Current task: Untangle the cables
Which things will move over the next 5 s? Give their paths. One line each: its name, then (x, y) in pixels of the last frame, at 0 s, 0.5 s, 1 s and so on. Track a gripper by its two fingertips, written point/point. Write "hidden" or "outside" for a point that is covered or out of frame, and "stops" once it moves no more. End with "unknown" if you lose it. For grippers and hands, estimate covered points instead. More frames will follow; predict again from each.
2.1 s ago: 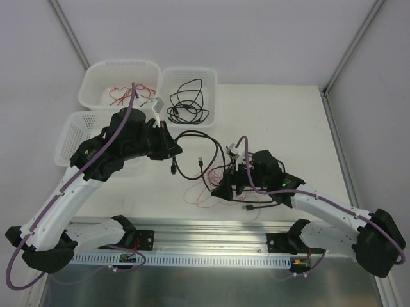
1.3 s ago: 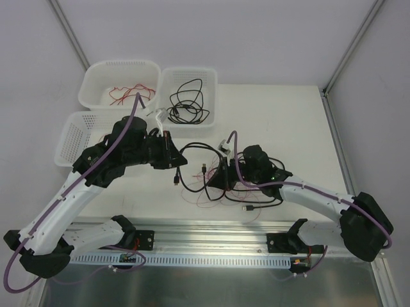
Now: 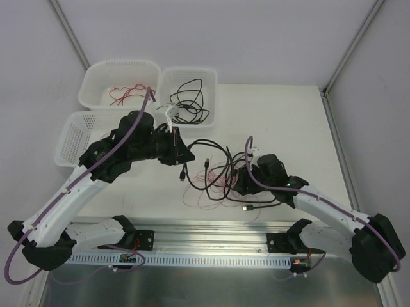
black USB cable: (207, 168) (197, 98) (194, 102) (191, 107) stops
thick kinked black cable: (254, 182) (254, 182) (254, 182) (254, 182) (254, 182) (254, 182) (254, 182) (254, 182) (255, 180) (277, 169) (283, 180)
tangled thin red wire: (222, 187) (224, 187) (224, 188) (224, 189) (224, 189) (224, 189) (224, 189) (224, 189) (229, 185) (242, 177) (243, 186)
robot's left gripper: (193, 156)/(194, 156) (179, 92)/(180, 92) (174, 87)/(176, 87) (167, 106)/(186, 100) (187, 119)/(211, 123) (180, 182)/(201, 186) (186, 185)/(206, 187) (189, 185)/(208, 187) (182, 182)/(201, 182) (179, 175)/(198, 174) (182, 173)/(201, 173)
robot's right gripper: (234, 188)/(243, 185) (250, 188)/(270, 183) (258, 187)/(280, 182) (260, 188)/(282, 183) (269, 183)/(292, 185) (272, 181)/(284, 185) (276, 190)/(279, 191) (274, 191)/(278, 192) (285, 168)/(285, 168) (291, 123)/(291, 123) (263, 171)/(276, 173)

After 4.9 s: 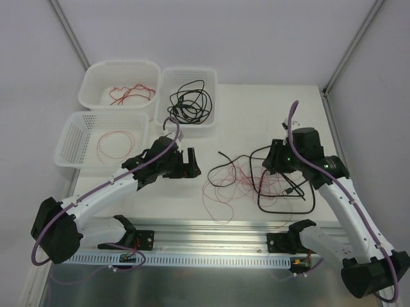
thin flat black cable: (255, 172) (255, 172) (255, 172) (255, 172) (253, 176) (209, 143) (174, 143) (193, 88) (169, 72) (181, 72) (188, 88)
thick kinked black cable: (283, 180) (283, 180) (283, 180) (283, 180) (281, 180) (268, 180) (259, 180) stops
tangled thin red wire: (243, 186) (243, 186) (244, 184) (244, 184) (244, 184) (235, 188) (229, 191) stops
robot's left gripper: (181, 172)/(200, 172) (204, 152)/(219, 158) (223, 158)/(229, 165) (227, 161)/(229, 164) (222, 164)/(223, 164) (196, 114)/(197, 114) (183, 101)/(183, 101) (175, 57)/(176, 57) (164, 26)/(166, 26) (159, 15)/(161, 15) (177, 63)/(179, 63)
robot's right gripper: (264, 164)/(273, 164) (258, 174)/(279, 176) (260, 179)/(281, 181) (262, 182)/(283, 184) (262, 185)/(283, 187) (254, 183)/(273, 185) (243, 185)/(261, 185) (248, 184)/(267, 183) (246, 182)/(266, 180) (244, 186)/(263, 183) (244, 188)/(263, 184)

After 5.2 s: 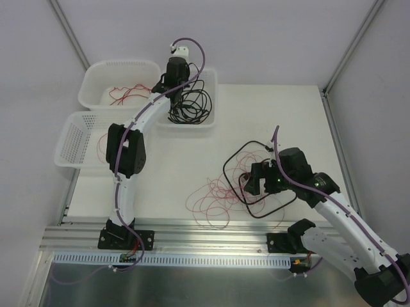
thick kinked black cable: (259, 180) (259, 180) (259, 180) (259, 180) (259, 180) (259, 180) (257, 179) (245, 168) (218, 136) (222, 147) (224, 151)
tangled thin red wire: (229, 191) (229, 191) (229, 191) (229, 191) (229, 191) (229, 191) (229, 191) (223, 189) (206, 182) (206, 193) (207, 194)
robot's left gripper: (181, 77)/(182, 77) (181, 102)/(194, 103) (178, 99)/(199, 99) (191, 174)/(211, 178) (211, 160)/(229, 162) (225, 160)/(233, 164) (230, 162)/(231, 162) (216, 141)/(217, 141) (203, 104)/(204, 104) (202, 104)/(203, 105) (216, 110)/(217, 111)
robot's right gripper: (245, 188)/(264, 185) (250, 190)/(270, 187) (253, 191)/(273, 188) (254, 193)/(276, 194) (259, 189)/(281, 192) (261, 190)/(283, 193) (260, 190)/(282, 193) (258, 188)/(280, 190) (253, 177)/(273, 179) (232, 170)/(246, 161) (217, 172)/(228, 160)

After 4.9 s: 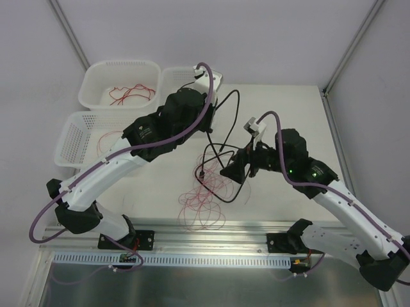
thick kinked black cable: (222, 150) (228, 152) (241, 150) (257, 113) (251, 129) (244, 146) (288, 143) (312, 146) (256, 140) (244, 146) (244, 150)
tangled thin red wire: (206, 194) (208, 194) (216, 186) (235, 143) (224, 162) (212, 182) (229, 179) (242, 180) (211, 191) (207, 199) (208, 202)
robot's left gripper: (214, 110)/(215, 111) (215, 110)/(220, 112) (188, 133)/(212, 144) (198, 155)/(218, 167) (224, 151)/(237, 169) (230, 160)/(231, 160) (174, 170)/(174, 170) (175, 175)/(177, 174) (200, 153)/(216, 163) (206, 151)/(222, 158) (223, 161)/(226, 163)
robot's right gripper: (220, 171)/(232, 158) (218, 166)/(220, 164) (249, 114)/(250, 114) (250, 92)/(250, 92) (243, 120)/(243, 120) (248, 122)/(248, 122) (299, 113)/(299, 113) (316, 106)/(316, 106) (257, 111)/(257, 111) stops

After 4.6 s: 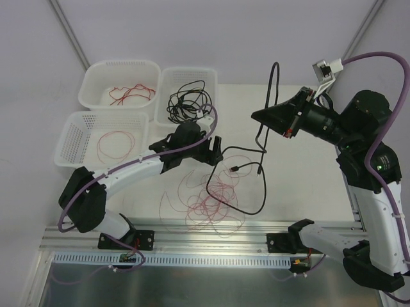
thick kinked black cable: (244, 148) (245, 150) (242, 154) (246, 146) (243, 139) (236, 147) (232, 149) (229, 151) (229, 150) (224, 148) (222, 145)
tangled thin red wire: (208, 200) (208, 202) (212, 198) (217, 201) (218, 203) (217, 203) stops
robot's left gripper: (209, 151)/(223, 158) (223, 162)/(223, 163) (215, 113)/(216, 114) (213, 115)/(214, 116) (209, 102)/(210, 103) (209, 105)/(210, 106) (205, 104)/(206, 105) (203, 107)/(204, 108) (198, 106)/(199, 107) stops
robot's right gripper: (254, 113)/(254, 113) (258, 115)/(258, 115) (263, 158)/(264, 158) (278, 143)/(278, 143) (273, 136)/(274, 136) (256, 155)/(259, 154) (246, 170)/(256, 169) (242, 176)/(252, 175) (246, 154)/(264, 151) (253, 166)/(273, 161) (249, 152)/(269, 150)

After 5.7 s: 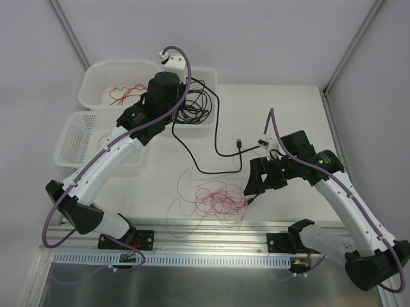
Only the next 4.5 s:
thick kinked black cable: (219, 140) (216, 141) (214, 143) (214, 147) (213, 147) (213, 146) (212, 133) (207, 104) (203, 95) (200, 105)
robot's left gripper: (181, 91)/(182, 91) (172, 87)/(173, 87) (169, 90)/(171, 90) (170, 96)/(172, 96) (170, 101)/(171, 101) (165, 101)/(166, 101) (171, 84)/(173, 84) (163, 34)/(165, 34) (170, 21)/(171, 21) (171, 51)/(173, 51)
robot's right gripper: (245, 193)/(262, 188) (247, 178)/(263, 176) (234, 172)/(244, 171) (231, 176)/(231, 176) (244, 159)/(244, 159) (269, 170)/(269, 170) (272, 176)/(272, 176) (266, 189)/(268, 189) (255, 192)/(275, 191) (246, 170)/(265, 170)

